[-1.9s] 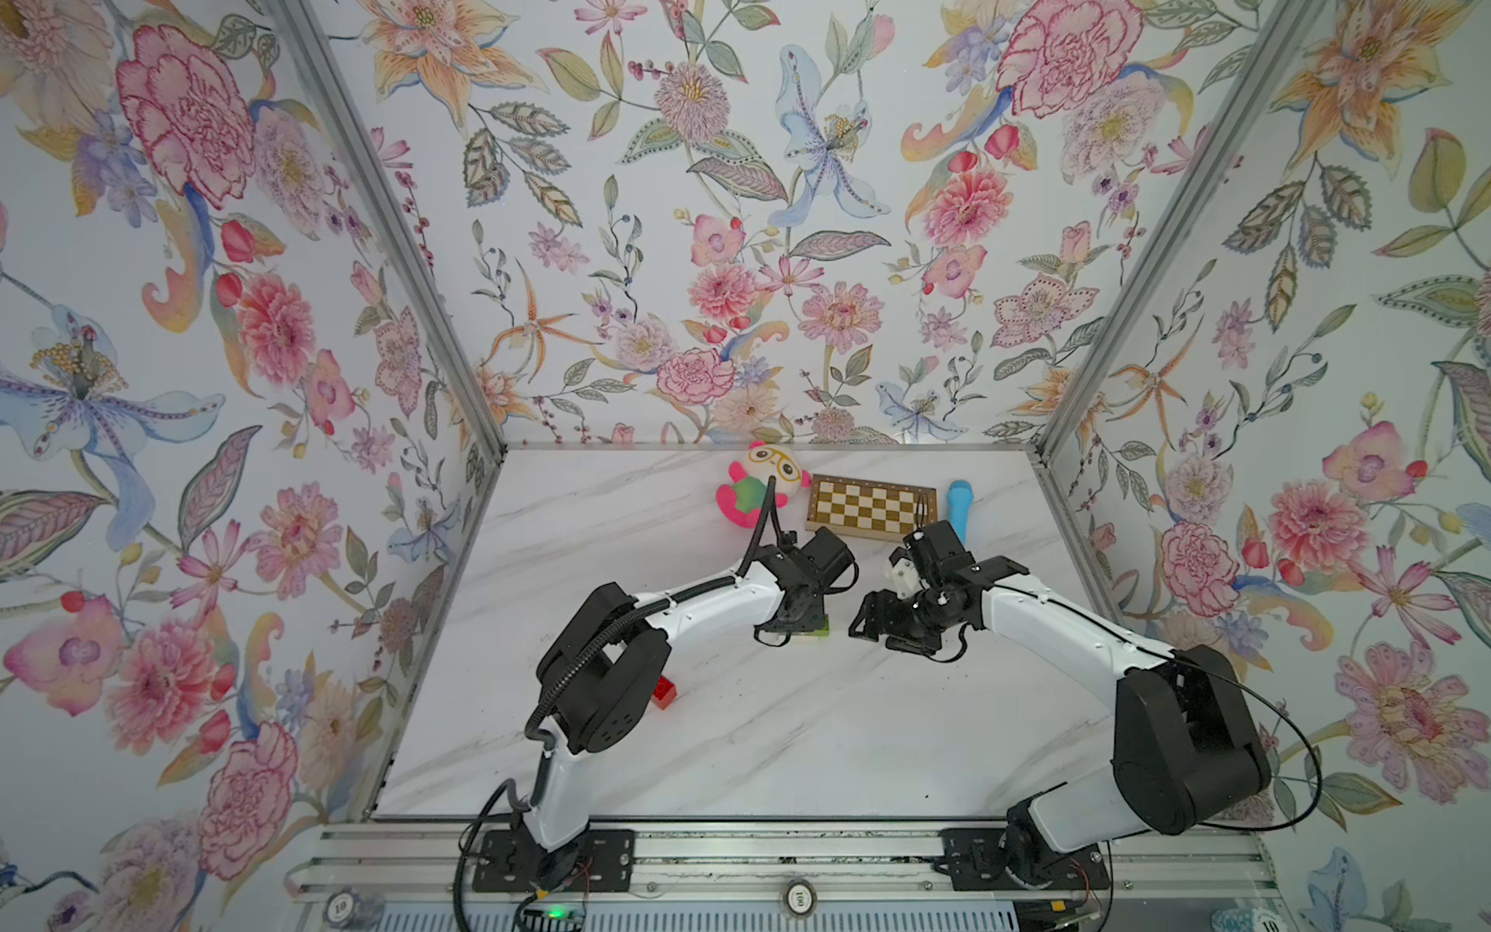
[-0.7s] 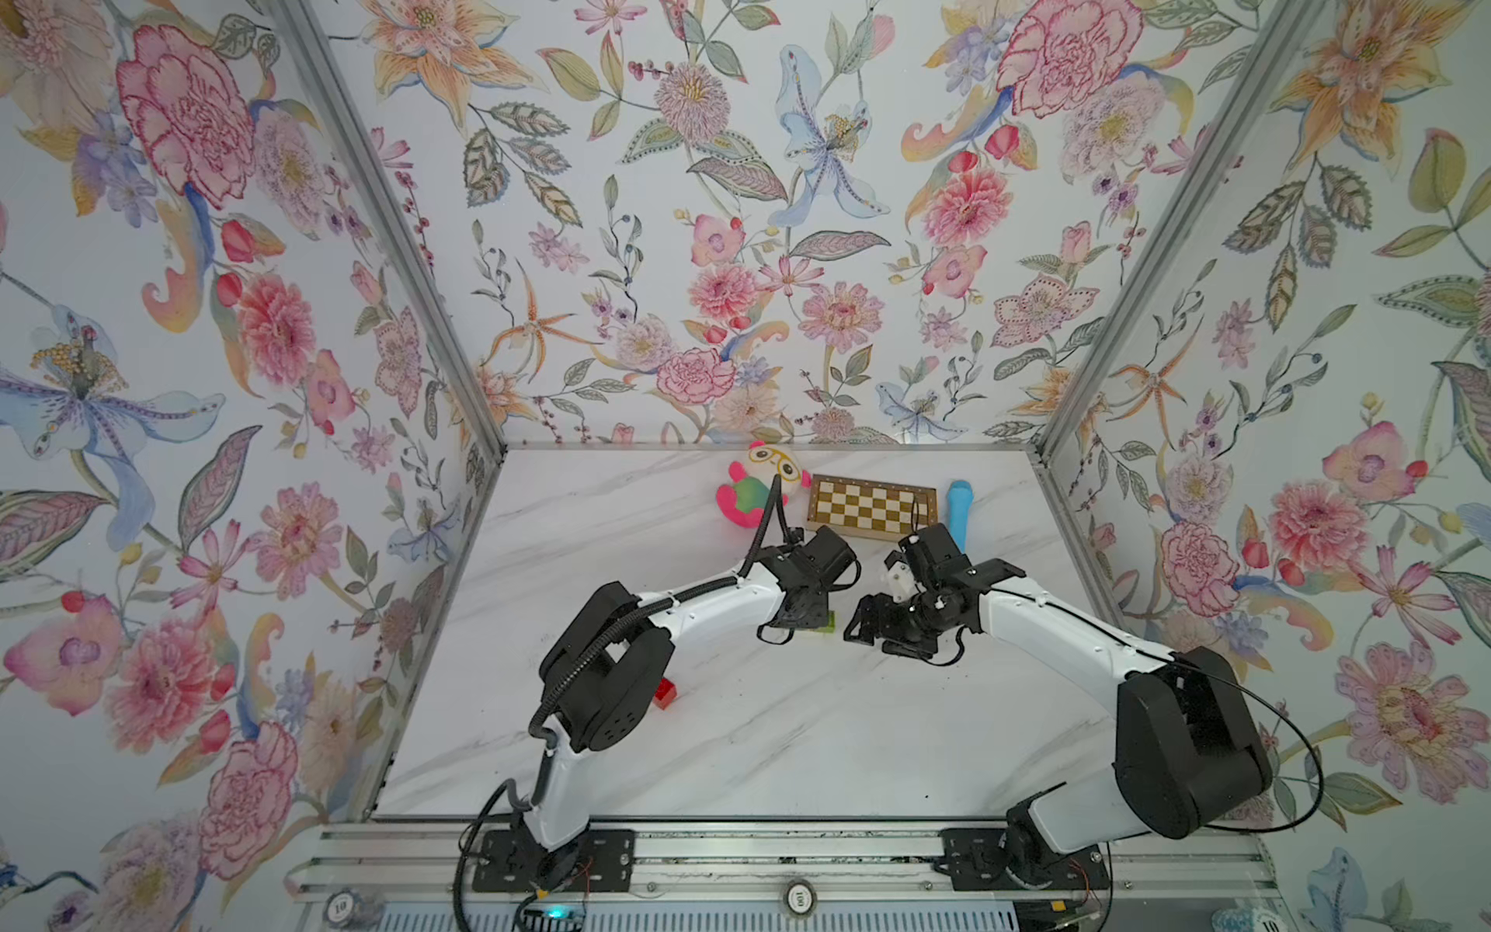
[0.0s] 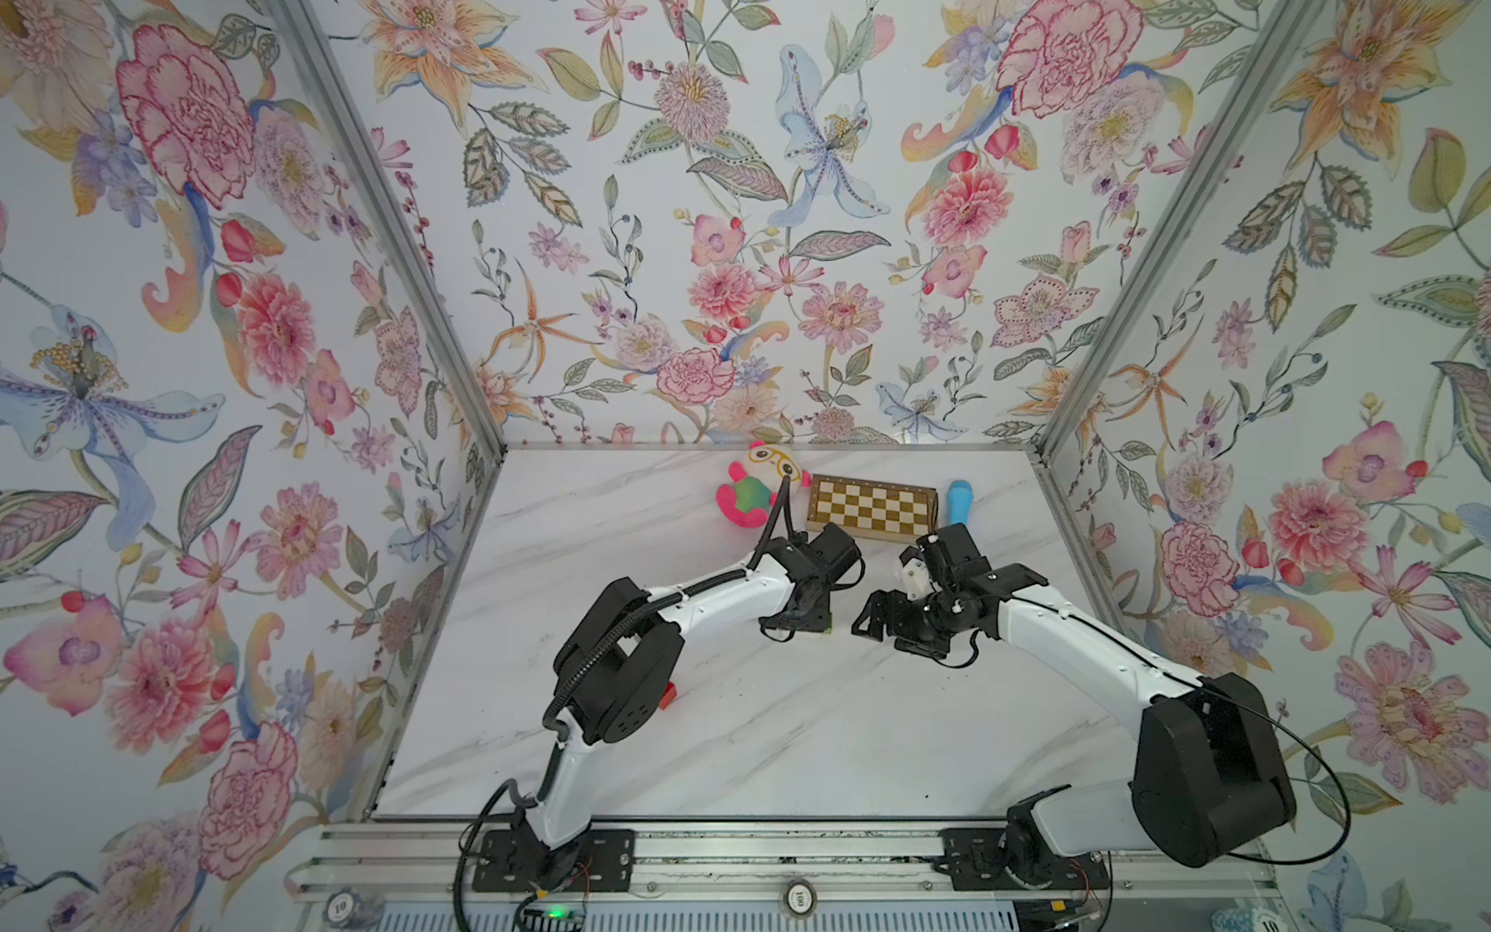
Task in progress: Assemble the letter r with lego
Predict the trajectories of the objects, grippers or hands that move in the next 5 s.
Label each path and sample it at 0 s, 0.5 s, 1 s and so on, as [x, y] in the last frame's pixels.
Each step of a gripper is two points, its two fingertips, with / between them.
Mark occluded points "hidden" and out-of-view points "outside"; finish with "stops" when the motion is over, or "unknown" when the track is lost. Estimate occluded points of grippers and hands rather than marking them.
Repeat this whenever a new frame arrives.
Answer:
red lego brick: [662, 690] [662, 690] hidden hidden [662, 694] [666, 693] [671, 691] [678, 690] [684, 688] stops
robot's left gripper: [781, 616]/[809, 618] [765, 596]/[797, 595] [653, 691]/[686, 678] [641, 705]/[673, 687] [642, 698]/[673, 682] [647, 690]/[678, 675] [655, 689]/[686, 674] [662, 690]/[689, 677] [670, 681]/[696, 672] stops

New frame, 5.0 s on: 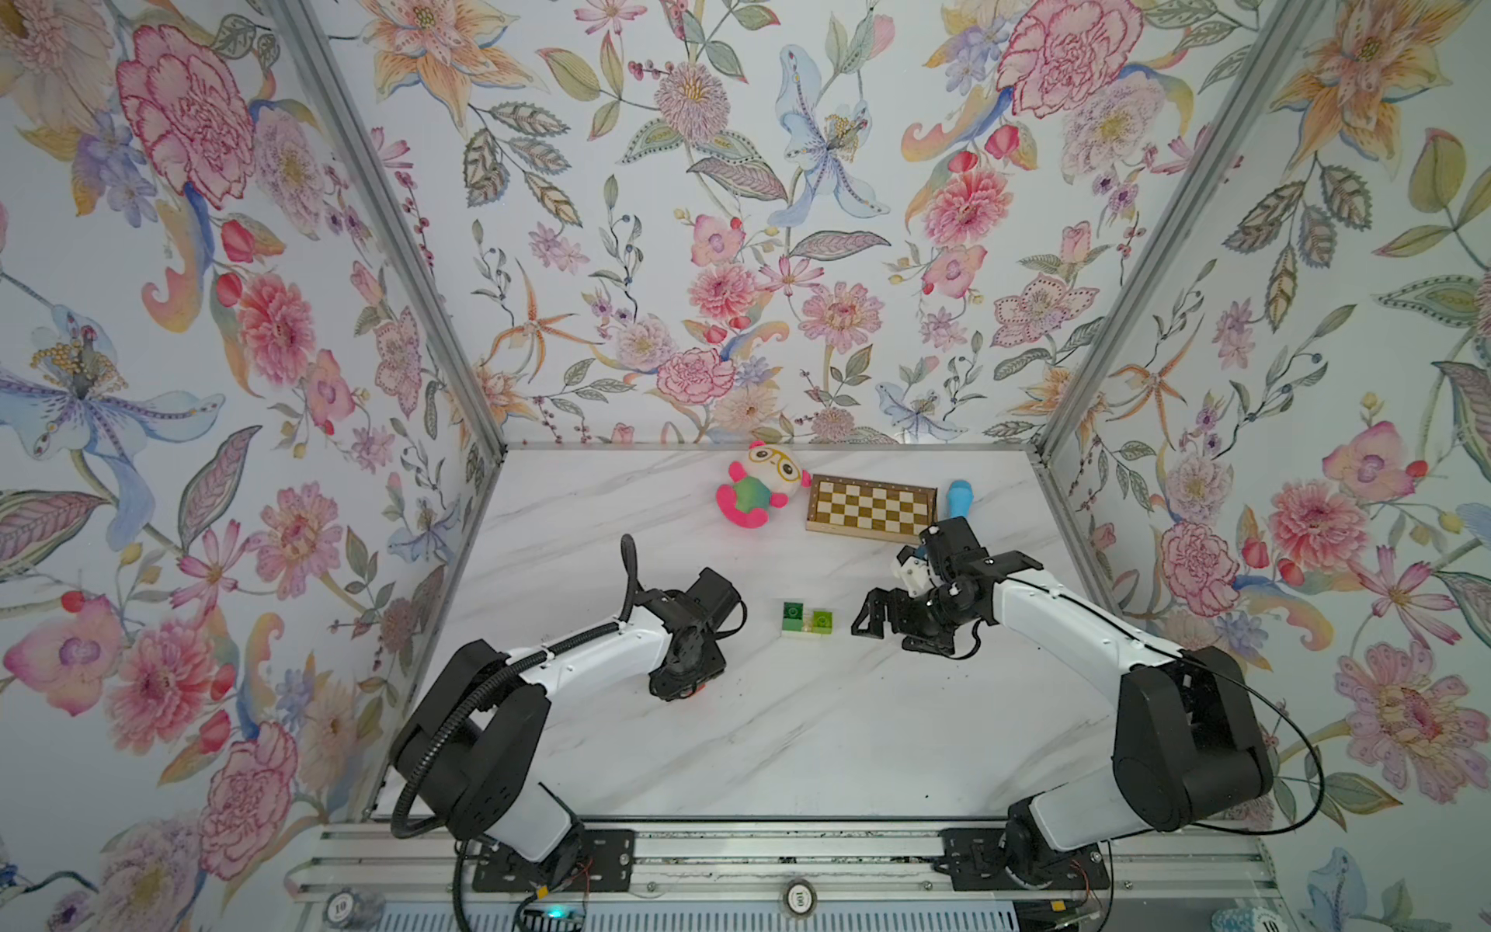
red lego brick: [692, 683] [692, 683] [707, 655] [743, 600] [780, 590] [791, 604] stops
robot's left gripper: [680, 685]/[706, 671] [679, 688]/[703, 675] [686, 676]/[705, 668] [736, 584]/[755, 582] [772, 588]/[791, 590] [780, 596]/[800, 599] [782, 604]/[801, 607] stops
robot's right gripper: [853, 631]/[902, 645] [853, 632]/[901, 645] [854, 633]/[903, 647] [857, 633]/[906, 647] [868, 641]/[918, 662] [875, 641]/[925, 664] stops

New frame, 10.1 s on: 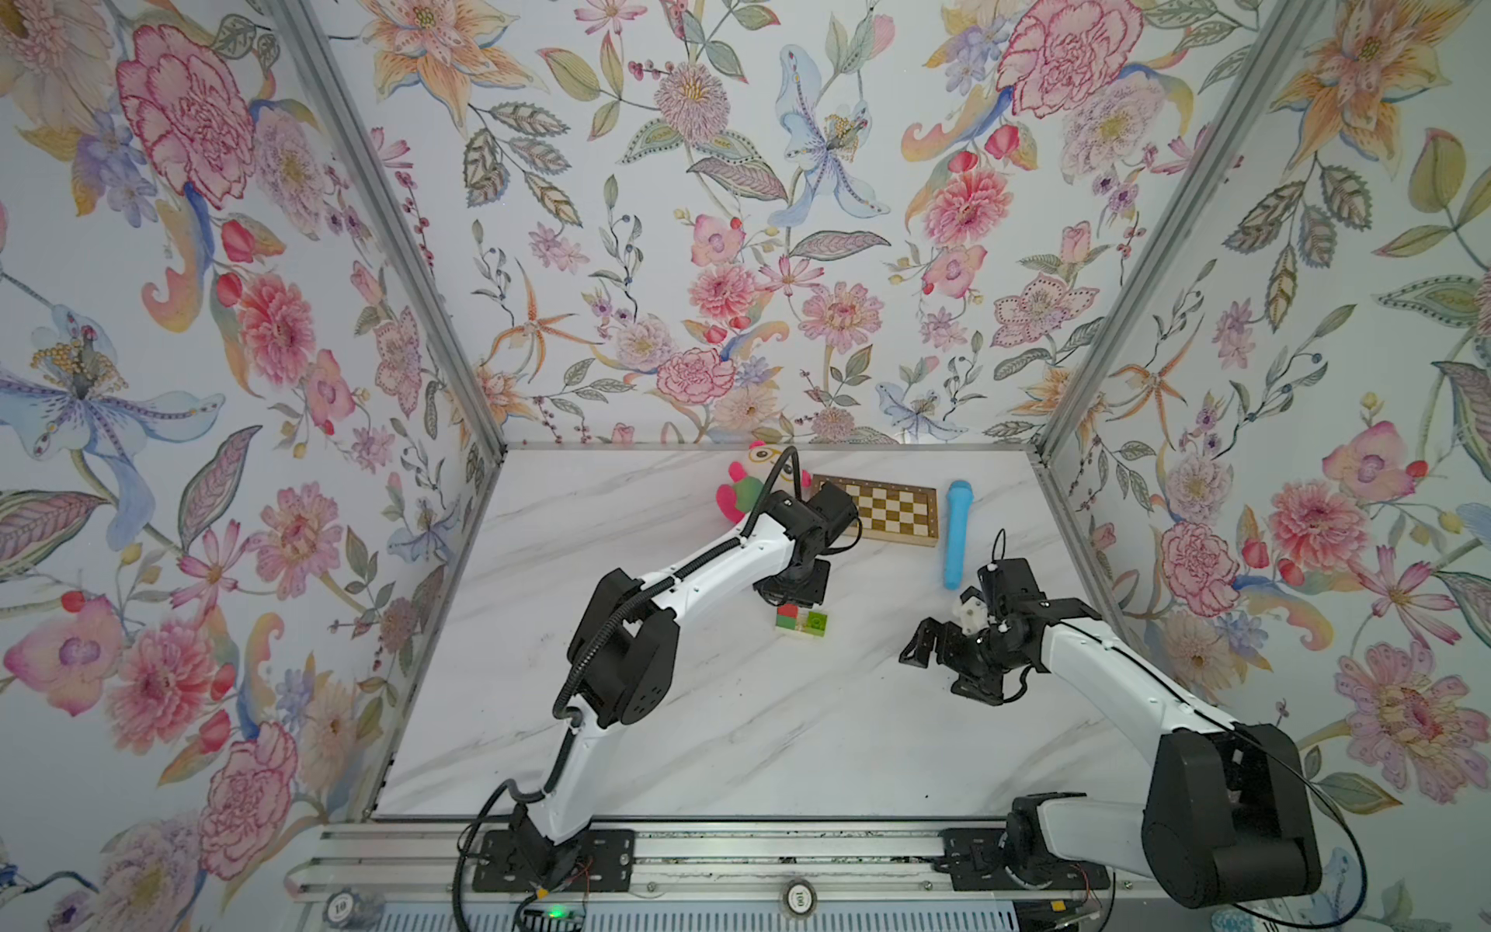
robot's left gripper: [782, 598]/[801, 603] [786, 592]/[805, 596] [788, 590]/[807, 595] [785, 594]/[811, 600] [797, 562]/[826, 570] [736, 561]/[764, 566] [739, 600]/[765, 600] [748, 625]/[773, 623] [763, 651]/[787, 650] stops
robot's right gripper: [902, 659]/[951, 689] [902, 654]/[952, 684] [904, 649]/[953, 677] [905, 648]/[955, 677] [908, 645]/[957, 673] [907, 629]/[955, 653] [838, 593]/[869, 606] [854, 571]/[878, 584] [823, 571]/[848, 581] [802, 584]/[826, 590] [800, 595]/[825, 600]

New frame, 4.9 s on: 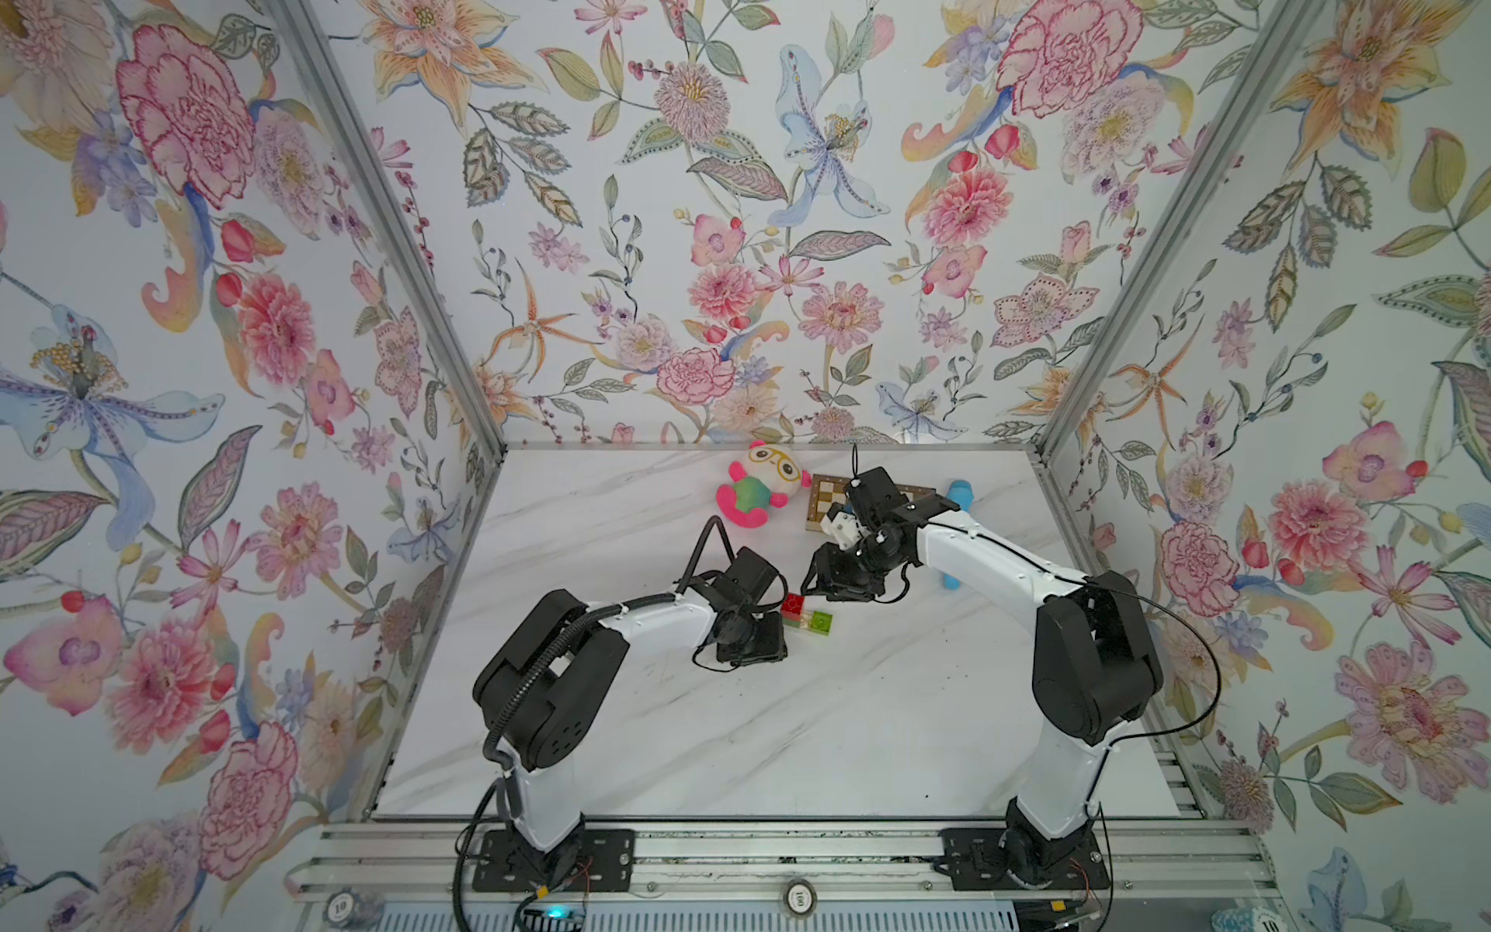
red lego brick: [792, 603] [787, 617] [787, 619] [787, 620] [787, 620] [786, 621] [785, 624] [786, 639] [790, 659] stops
robot's left gripper: [764, 657]/[786, 654] [762, 662]/[784, 659] [764, 663]/[785, 660] [766, 664]/[786, 661] [766, 664]/[787, 661] [767, 666]/[788, 663] [766, 670]/[787, 667] [765, 679]/[785, 676] [764, 680]/[785, 678] [721, 650]/[754, 648] [682, 603]/[722, 600]
robot's right gripper: [802, 592]/[826, 597] [804, 611]/[829, 617] [822, 621]/[858, 623] [806, 622]/[837, 624] [803, 622]/[825, 624] [800, 622]/[817, 624] [801, 625]/[817, 626] [808, 628]/[828, 629] [810, 627]/[837, 629] [828, 632]/[848, 632] [822, 673]/[838, 675]

